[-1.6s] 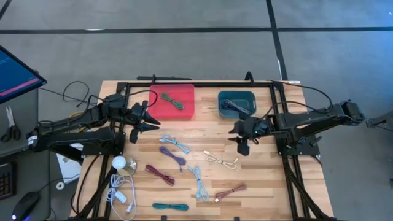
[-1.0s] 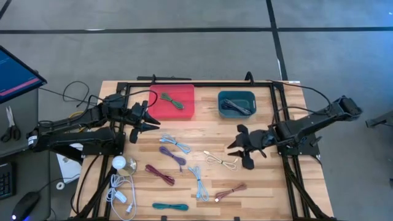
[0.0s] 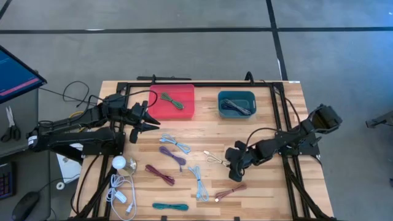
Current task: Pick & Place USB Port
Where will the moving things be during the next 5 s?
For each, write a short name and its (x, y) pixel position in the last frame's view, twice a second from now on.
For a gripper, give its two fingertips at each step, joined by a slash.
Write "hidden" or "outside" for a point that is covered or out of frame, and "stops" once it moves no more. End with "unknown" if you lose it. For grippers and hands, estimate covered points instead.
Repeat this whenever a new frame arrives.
white USB cable: (221, 161) (221, 161) (221, 161) (221, 160) (221, 158) (216, 152) (205, 128) (191, 113) (180, 106) (177, 104) (176, 105)
robot's right gripper: (227, 166)/(228, 161) (227, 167)/(228, 163) (230, 166)/(231, 162) (230, 170)/(232, 166) (230, 168)/(230, 167) (224, 154)/(224, 154) (215, 132)/(215, 132) (200, 114)/(200, 114) (188, 109)/(188, 109) (182, 106)/(182, 106) (183, 105)/(183, 105)

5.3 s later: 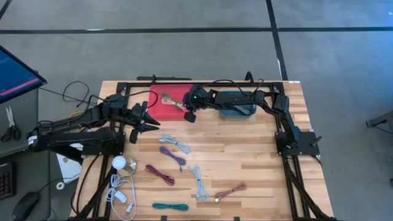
robot's left gripper: (160, 125)/(159, 128) (160, 125)/(159, 128) (160, 125)/(159, 129) (160, 126)/(159, 129) (160, 126)/(159, 129) (166, 134)/(165, 137) (169, 150)/(169, 152) (166, 161)/(165, 162) (169, 157)/(169, 158) (175, 150)/(174, 155) (174, 153)/(173, 161)
robot's right gripper: (183, 106)/(183, 105) (181, 105)/(181, 103) (197, 121)/(197, 119) (209, 136)/(209, 136) (225, 141)/(225, 140) (236, 145)/(236, 145) (238, 144)/(238, 144) stops

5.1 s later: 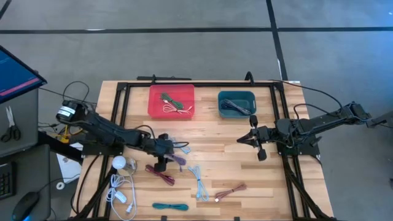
purple USB cable: (173, 157) (173, 157) (175, 152) (173, 132) (170, 106) (169, 97) (171, 99) stops
robot's left gripper: (173, 154)/(173, 161) (173, 152)/(173, 159) (173, 154)/(173, 155) (176, 139)/(176, 140) (168, 105)/(168, 105) (168, 97)/(168, 98) (169, 100)/(170, 101) (169, 102)/(169, 102) (168, 98)/(170, 101) (177, 103)/(179, 108) (178, 125)/(178, 129)

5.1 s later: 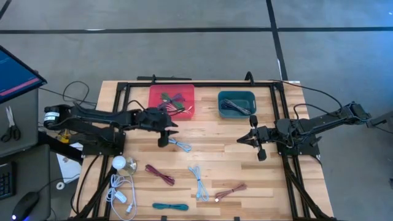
light blue USB cable: (175, 144) (175, 144) (176, 143) (177, 142) (180, 135) (176, 116) (170, 97) (169, 92) (170, 96) stops
robot's left gripper: (178, 127)/(178, 132) (175, 136)/(175, 144) (173, 139)/(174, 145) (173, 141)/(173, 142) (177, 139)/(177, 139) (173, 115)/(173, 115) (165, 96)/(165, 96) (166, 94)/(167, 94) (167, 98)/(167, 98) (167, 95)/(168, 97) (172, 101)/(174, 104)

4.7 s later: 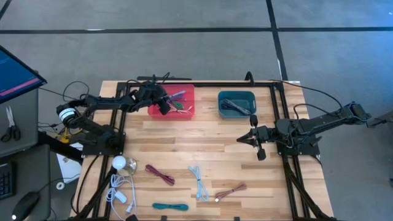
maroon USB cable: (160, 175) (160, 175) (160, 175) (160, 175) (160, 175) (160, 175) (160, 175) (160, 175) (161, 173) (166, 168) (170, 162)
robot's left gripper: (167, 95)/(169, 97) (178, 110)/(179, 114) (177, 129)/(177, 133) (167, 151)/(167, 155) (169, 163)/(168, 167) (172, 164)/(171, 167) (167, 168)/(166, 171) (161, 167)/(161, 171) (158, 165)/(158, 172) (154, 169)/(154, 176) (156, 170)/(156, 171)

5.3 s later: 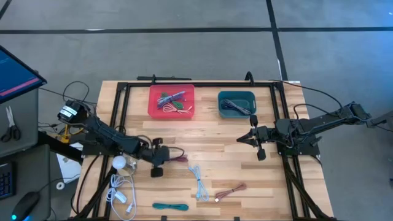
maroon USB cable: (173, 159) (177, 140) (179, 126) (182, 122) stops
robot's left gripper: (168, 160)/(168, 160) (174, 140)/(174, 140) (177, 126)/(177, 126) (179, 123)/(179, 123) stops
robot's right gripper: (237, 141)/(237, 141) (231, 130)/(231, 129) (221, 122)/(222, 118) (203, 125)/(204, 120) (190, 127)/(191, 122) (187, 119)/(188, 117) (189, 125)/(190, 124) (192, 120)/(193, 118) (190, 119)/(191, 115) (186, 123)/(188, 116) (187, 119)/(187, 119)

